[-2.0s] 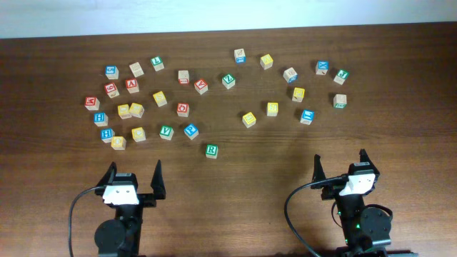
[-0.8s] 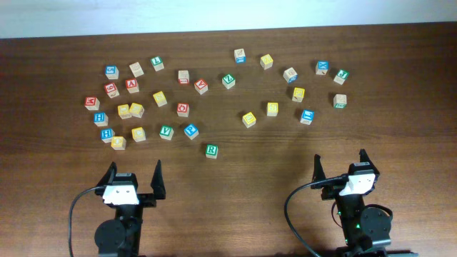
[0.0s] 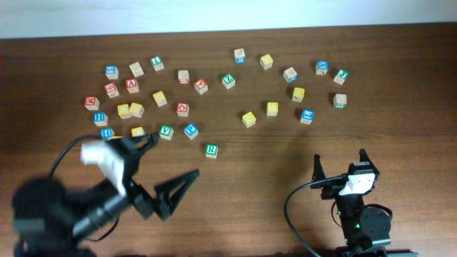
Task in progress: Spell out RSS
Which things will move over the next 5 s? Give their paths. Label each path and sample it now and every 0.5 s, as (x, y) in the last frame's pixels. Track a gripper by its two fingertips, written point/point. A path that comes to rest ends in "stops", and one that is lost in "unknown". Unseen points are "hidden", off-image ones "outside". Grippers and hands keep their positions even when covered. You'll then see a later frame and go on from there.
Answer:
green R block: (211, 151) hidden hidden (206, 154) (192, 159) (189, 162) (196, 164) (205, 165) stops
robot's left gripper: (160, 135)/(194, 168) (189, 154)/(223, 159) (205, 151)/(219, 151) (206, 154)/(212, 154) (182, 165)/(189, 165) (184, 162)/(192, 162) (188, 164)/(194, 163) (203, 166)/(210, 165) (202, 159)/(217, 158) (84, 130)/(118, 109) (87, 131)/(121, 111)
robot's right gripper: (317, 156)/(354, 152) (317, 156)/(354, 152) (317, 156)/(355, 152) (317, 156)/(354, 152) (317, 156)/(354, 152) (317, 156)/(354, 152) (317, 156)/(355, 152) (317, 156)/(354, 152) (317, 156)/(355, 152) (318, 155)/(356, 151) (335, 120)/(388, 95)

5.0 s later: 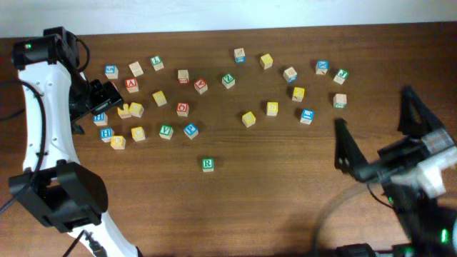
yellow S block: (272, 109) (272, 109) (272, 109) (273, 109) (274, 110) (249, 131) (226, 154) (219, 163) hidden (220, 151) (225, 154)
robot's right gripper: (335, 120)/(388, 95) (266, 94)/(293, 95) (264, 104)/(283, 104) (267, 108)/(278, 108) (265, 112)/(277, 112) (260, 118)/(269, 118) (218, 162)/(232, 157) (218, 165)/(232, 150) (219, 169)/(226, 160) (229, 154)/(235, 150) (238, 153)/(247, 154)

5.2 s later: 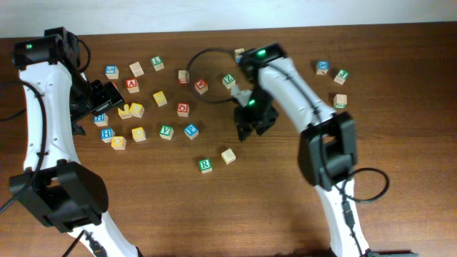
yellow S block: (228, 156) (229, 156) (227, 154) (224, 150) (224, 152) (224, 152) (224, 152) (231, 150) (238, 147) (244, 146) (248, 148)
robot's right gripper: (244, 140)/(257, 136) (224, 163)/(238, 155) (223, 163)/(230, 159) (218, 149)/(223, 148) (246, 138)/(258, 139) (209, 142)/(240, 148) (207, 136)/(240, 146) (212, 147)/(231, 157) (216, 151)/(227, 157) (242, 153)/(253, 148) (240, 150)/(258, 153)

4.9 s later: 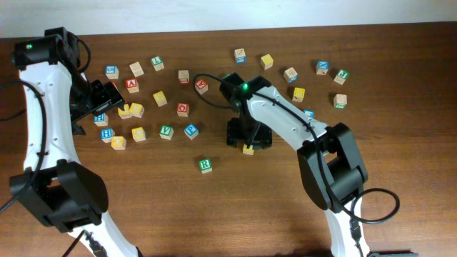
robot's left gripper: (87, 132)/(121, 111) (87, 132)/(121, 111) (87, 132)/(121, 111) (87, 132)/(121, 111) (87, 132)/(121, 111) (87, 132)/(121, 111) (87, 132)/(121, 111) (87, 132)/(121, 111) (87, 132)/(121, 111) (98, 122)/(128, 98) (145, 93)/(170, 81)
robot's right gripper: (236, 147)/(261, 148) (243, 150)/(251, 150) (242, 153)/(250, 152) (235, 147)/(249, 145) (233, 156)/(248, 153) (237, 156)/(246, 154) (230, 132)/(251, 130) (296, 85)/(328, 96) (238, 102)/(269, 101) (331, 81)/(367, 94) (339, 81)/(375, 95)

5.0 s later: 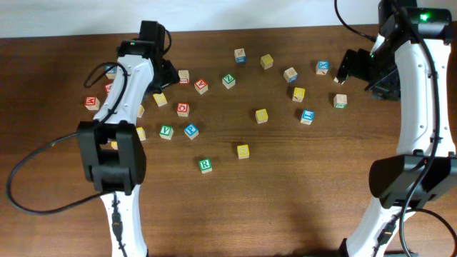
yellow S block: (160, 99) (161, 99) (179, 88) (213, 105) (257, 142) (264, 152) stops
robot's left gripper: (143, 93)/(169, 81) (154, 99)/(167, 94) (163, 95)/(169, 93) (252, 130)/(259, 129) (263, 146)/(271, 145) (260, 148)/(268, 147) (258, 146)/(267, 145) (220, 98)/(258, 91) (168, 164)/(202, 155) (195, 173)/(211, 169) (208, 156)/(217, 155)

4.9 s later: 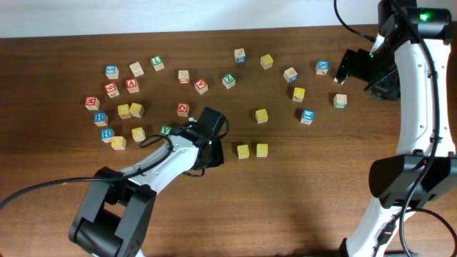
yellow S block: (262, 150) (262, 150) (262, 150) (262, 150) (262, 150) (262, 150) (252, 150) (248, 151) stops
robot's left gripper: (204, 161)/(213, 159) (223, 154)/(232, 154) (219, 158)/(232, 158) (144, 138)/(176, 128) (117, 150)/(135, 138) (209, 150)/(209, 150) (215, 149)/(215, 149) (218, 154)/(218, 154) (218, 153)/(218, 153) (206, 148)/(206, 148) (148, 132)/(183, 118)
robot's right gripper: (339, 81)/(375, 95) (339, 81)/(375, 95) (339, 81)/(374, 95) (337, 77)/(372, 92) (259, 147)/(276, 144) (283, 155)/(283, 155) (261, 154)/(261, 154) (255, 154)/(256, 154) (255, 154)/(257, 155) (266, 153)/(270, 153) (313, 165)/(351, 166)

